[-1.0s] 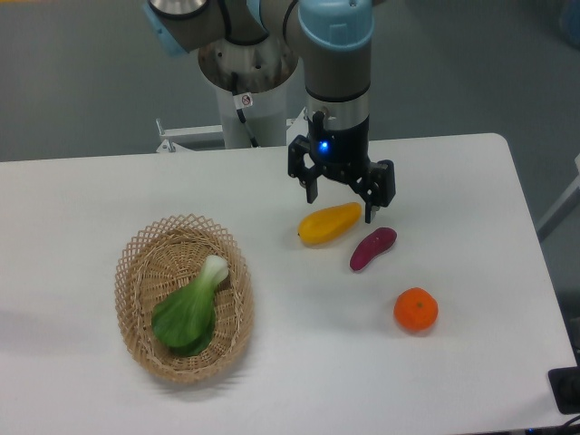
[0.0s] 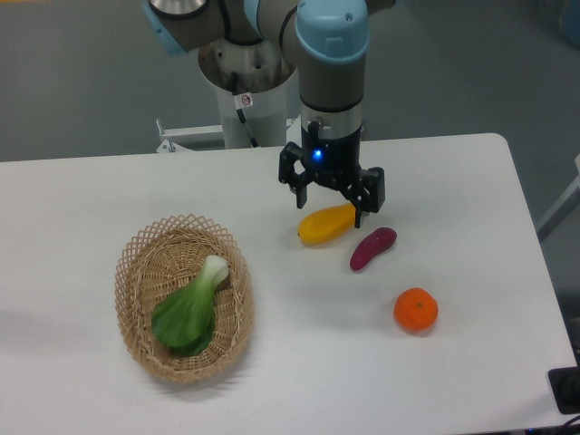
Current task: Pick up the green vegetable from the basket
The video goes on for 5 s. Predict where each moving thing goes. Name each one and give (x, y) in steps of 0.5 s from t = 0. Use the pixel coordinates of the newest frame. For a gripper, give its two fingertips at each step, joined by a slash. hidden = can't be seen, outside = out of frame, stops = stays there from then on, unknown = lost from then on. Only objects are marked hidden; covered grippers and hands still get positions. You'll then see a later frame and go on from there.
green bok choy: (188, 311) (188, 311) (188, 311) (188, 311) (188, 311) (195, 315) (202, 319) (210, 323) (276, 303) (348, 269) (364, 261)
gripper: (357, 223)/(304, 205) (327, 250)/(274, 235) (263, 278)/(216, 259) (228, 298)/(187, 276) (222, 299)/(183, 276) (223, 300)/(203, 290) (219, 301)/(204, 293) (221, 304)/(203, 296) (302, 281)/(282, 274) (383, 244)/(364, 235) (390, 240)/(371, 232)

